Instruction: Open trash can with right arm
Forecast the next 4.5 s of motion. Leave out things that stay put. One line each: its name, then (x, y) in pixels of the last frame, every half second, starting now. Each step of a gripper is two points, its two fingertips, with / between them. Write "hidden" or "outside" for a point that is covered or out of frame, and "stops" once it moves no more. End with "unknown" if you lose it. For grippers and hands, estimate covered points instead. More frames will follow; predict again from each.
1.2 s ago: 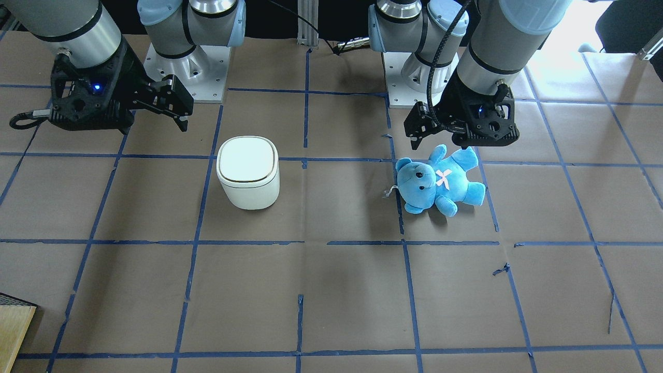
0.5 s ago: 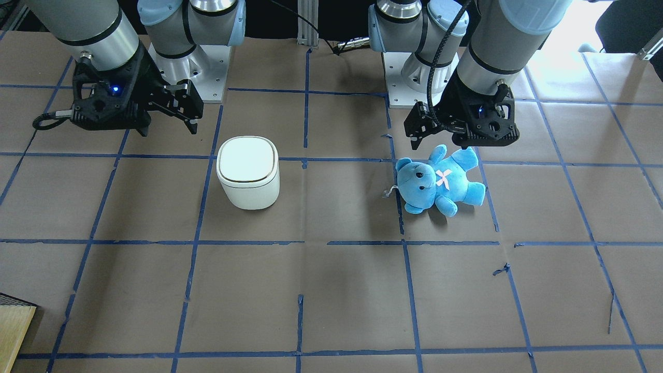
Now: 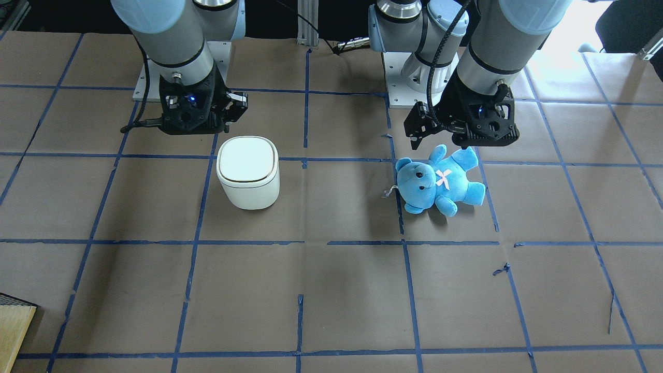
robot's right gripper: (226, 129)/(217, 129) (242, 144)/(240, 144) (243, 153)/(242, 153) (244, 159)/(244, 159) (246, 160)/(245, 160) (246, 160)/(246, 160) (246, 160)/(245, 160) (246, 161)/(240, 162) (237, 160)/(193, 159) (198, 147)/(148, 142)

